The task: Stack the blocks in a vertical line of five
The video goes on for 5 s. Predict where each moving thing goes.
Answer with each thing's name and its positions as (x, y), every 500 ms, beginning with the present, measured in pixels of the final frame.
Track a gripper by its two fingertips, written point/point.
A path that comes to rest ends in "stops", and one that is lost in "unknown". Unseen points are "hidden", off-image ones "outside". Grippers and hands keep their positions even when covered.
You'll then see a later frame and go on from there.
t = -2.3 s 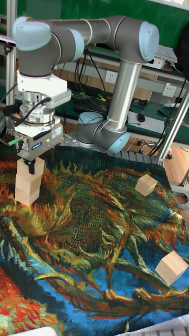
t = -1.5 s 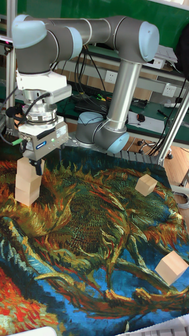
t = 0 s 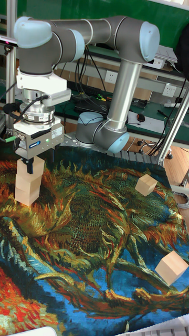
robot gripper: (30, 173)/(53, 161) (36, 176)/(59, 164) (38, 177)/(61, 165) (38, 178)/(61, 167) (37, 179)/(61, 168) (36, 180)/(61, 169) (36, 180)/(61, 169) (37, 180)/(63, 170) (43, 179)/(68, 169) (50, 177)/(76, 168) (42, 176)/(68, 167)

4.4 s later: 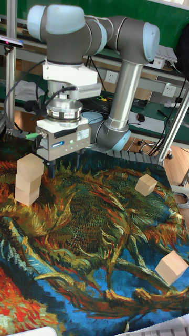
robot gripper: (51, 178)/(77, 168) (43, 176)/(69, 167) (45, 178)/(70, 170) (54, 183)/(77, 174) (62, 187)/(84, 179) (56, 183)/(77, 175) (47, 176)/(67, 168) (44, 173)/(64, 166) (41, 170)/(61, 163) (40, 169)/(60, 162) (40, 168)/(59, 162)

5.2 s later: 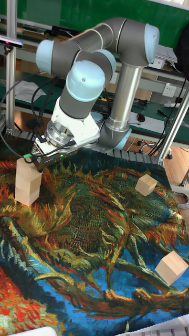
robot gripper: (40, 168)/(59, 161) (41, 167)/(60, 160) (42, 166)/(61, 159) (44, 165)/(63, 159) (48, 167)/(67, 160) (65, 176)/(83, 168) (81, 185)/(99, 177) (85, 190)/(103, 183) (84, 194)/(104, 188) (101, 201)/(120, 195) (123, 208)/(141, 201)

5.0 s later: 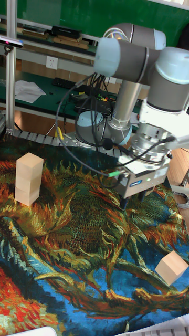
robot gripper: (123, 208)/(141, 201) (122, 207)/(140, 202) (134, 210)/(154, 204) (150, 219)/(171, 212) (158, 234)/(177, 226) (166, 249)/(182, 240) (168, 259)/(183, 250) (164, 263)/(178, 254) (165, 265)/(178, 254) (166, 267)/(178, 255) (168, 268)/(179, 256)

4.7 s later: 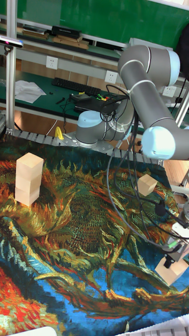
robot gripper: (167, 267)/(178, 255) (169, 269)/(180, 257) (171, 272)/(183, 260) (173, 274)/(184, 261) (170, 273)/(181, 260) (167, 272)/(178, 259) (166, 272)/(177, 259) (165, 273)/(176, 260) (163, 274)/(175, 261) (162, 276)/(174, 263) (162, 277)/(174, 264)

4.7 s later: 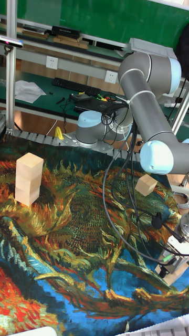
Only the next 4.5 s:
wooden cube: (172, 268) (171, 269) (171, 270) (170, 270) (170, 270) (169, 270) (170, 266) (170, 258) (170, 251) (150, 232)
robot gripper: (162, 276)/(173, 263) (163, 277)/(174, 264) (164, 278)/(174, 265) (164, 279)/(174, 266) (163, 278)/(173, 266) (162, 278)/(173, 266) (163, 273)/(173, 261) (163, 266)/(174, 254) (164, 259)/(174, 247) (143, 240)/(154, 228)

